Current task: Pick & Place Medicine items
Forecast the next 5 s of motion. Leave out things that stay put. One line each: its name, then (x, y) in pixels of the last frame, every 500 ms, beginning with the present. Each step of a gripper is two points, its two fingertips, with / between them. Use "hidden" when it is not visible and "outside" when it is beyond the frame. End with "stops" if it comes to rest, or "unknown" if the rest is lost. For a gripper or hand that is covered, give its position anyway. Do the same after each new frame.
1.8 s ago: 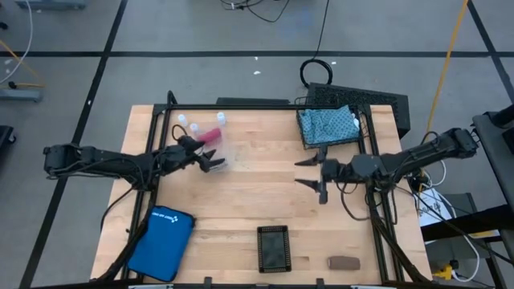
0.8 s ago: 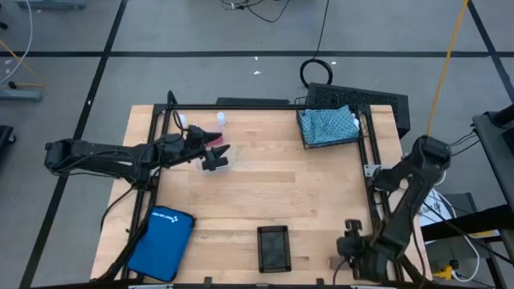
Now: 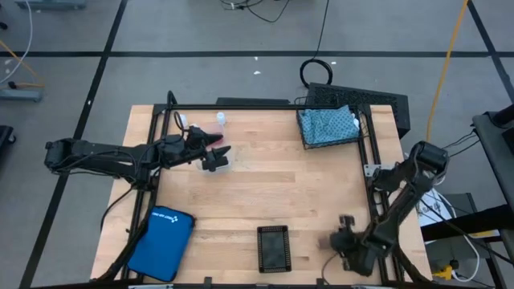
brown bandage roll: (333, 242) (300, 186) (274, 158) (265, 156) (260, 155) (232, 147) (215, 146) (216, 150) stops
robot's left gripper: (224, 136)/(231, 147) (234, 141)/(239, 155) (251, 149)/(253, 166) (262, 144)/(265, 162) (262, 149)/(263, 155) (228, 135)/(229, 138) (215, 140)/(216, 143) (214, 142)/(218, 149) (209, 137)/(218, 150) (179, 135)/(190, 143) (182, 136)/(193, 142)
robot's right gripper: (336, 251)/(335, 242) (301, 187)/(304, 181) (270, 158)/(271, 152) (261, 159)/(263, 153) (261, 162)/(262, 155) (266, 161)/(268, 152) stops

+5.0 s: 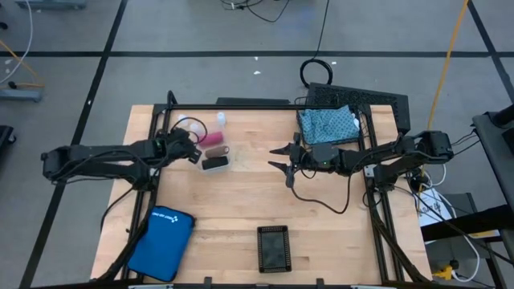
small white medicine bottle: (183, 120) (183, 120) hidden (183, 120) (183, 120) (183, 120) (183, 120) (183, 120) (183, 120) hidden (219, 146)
robot's left gripper: (182, 136)/(193, 142) (193, 137)/(203, 144) (187, 124)/(197, 131) (172, 116)/(183, 118) (173, 117)/(185, 118) (175, 117)/(187, 118) (177, 118)/(187, 119) (178, 117)/(186, 118) (177, 115)/(184, 116) (191, 123)/(197, 125) (220, 143)/(224, 147)

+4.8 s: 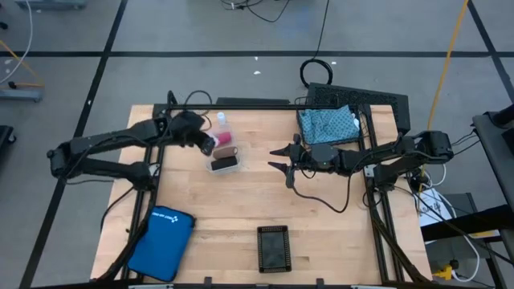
small white medicine bottle: (210, 140) (232, 153) (253, 166) (256, 166) (257, 166) (258, 161) (258, 156) (258, 152) (254, 155) (250, 158) (249, 160)
robot's left gripper: (207, 135)/(212, 138) (240, 151)/(243, 157) (252, 161)/(254, 168) (254, 160)/(255, 168) (255, 159)/(256, 168) (255, 151)/(257, 164) (244, 142)/(246, 153) (244, 145)/(246, 154) (250, 146)/(251, 163) (255, 149)/(255, 167) (258, 152)/(258, 164)
robot's right gripper: (268, 161)/(269, 153) (261, 167)/(263, 154) (256, 173)/(257, 159) (256, 171)/(257, 160) (256, 171)/(257, 164) (256, 162)/(258, 155) (256, 159)/(258, 152) (256, 158)/(257, 150) (255, 159)/(257, 151) (247, 164)/(248, 156) (247, 166)/(247, 157)

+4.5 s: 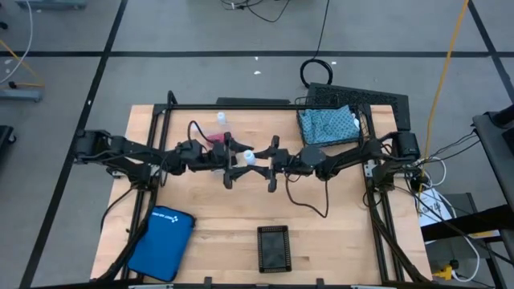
small white medicine bottle: (250, 158) (249, 160) (247, 161) (248, 166) (250, 177) (252, 187) (253, 193) (254, 194) (257, 201) (267, 226) (278, 238)
robot's left gripper: (255, 149)/(255, 167) (258, 152)/(258, 164) (255, 154)/(256, 161) (256, 165)/(256, 173) (256, 194)/(253, 200) (259, 192)/(256, 197) (258, 198)/(255, 203) (260, 194)/(256, 201) (258, 160)/(251, 176) (248, 115)/(254, 130) (249, 117)/(255, 131)
robot's right gripper: (247, 164)/(248, 156) (247, 166)/(247, 157) (252, 171)/(253, 161) (265, 166)/(265, 154) (259, 183)/(254, 172) (257, 193)/(251, 183) (256, 199)/(250, 190) (254, 197)/(250, 190) (260, 202)/(256, 195) (272, 228)/(268, 221) (281, 239)/(277, 233)

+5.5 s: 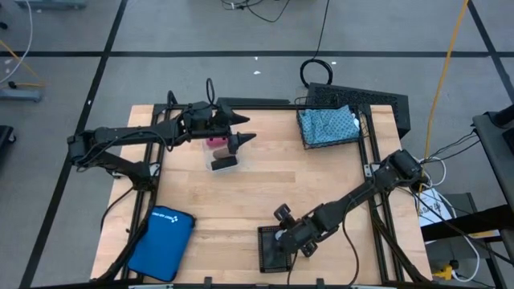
small white medicine bottle: (282, 236) (281, 244) (280, 252) (282, 260) stops
robot's left gripper: (250, 119)/(255, 135) (250, 119)/(255, 135) (250, 120)/(255, 135) (248, 122)/(254, 137) (219, 111)/(231, 124) (185, 110)/(201, 117) (179, 125)/(195, 130) (181, 139)/(195, 144) (184, 135)/(198, 140) (187, 132)/(201, 137) (189, 132)/(202, 137)
robot's right gripper: (285, 236)/(281, 230) (285, 234)/(280, 226) (283, 234)/(277, 225) (279, 228)/(274, 219) (285, 203)/(284, 191) (296, 168)/(299, 158) (298, 160)/(301, 151) stops

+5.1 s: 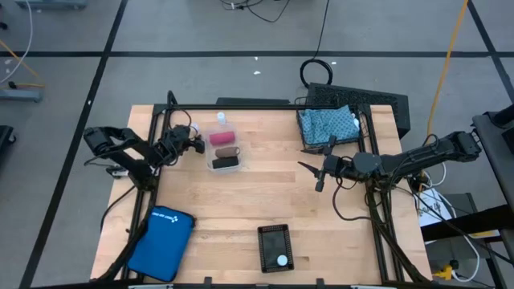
pink bandage roll: (222, 138) (222, 138) (222, 138) (224, 137) (225, 137) (227, 137) (228, 136) (231, 136) stops
small white medicine bottle: (195, 129) (194, 128) (194, 128) (194, 128) hidden hidden hidden hidden (209, 141) (239, 164) (260, 175)
robot's left gripper: (190, 132)/(201, 136) (192, 132)/(197, 134) (191, 132)/(201, 135) (190, 130)/(203, 133) (190, 127)/(203, 128) (190, 127)/(200, 126) (192, 127)/(199, 126) (198, 124)/(203, 126) (213, 142)/(217, 146) (243, 163)/(244, 171) (266, 174)/(266, 183)
robot's right gripper: (298, 160)/(301, 151) (298, 161)/(301, 151) (298, 161)/(301, 151) (298, 161)/(301, 151) (298, 160)/(301, 150) (298, 160)/(301, 151) (298, 160)/(301, 151) (298, 160)/(301, 151) (297, 160)/(300, 151) (284, 169)/(286, 159) (268, 181)/(268, 165)

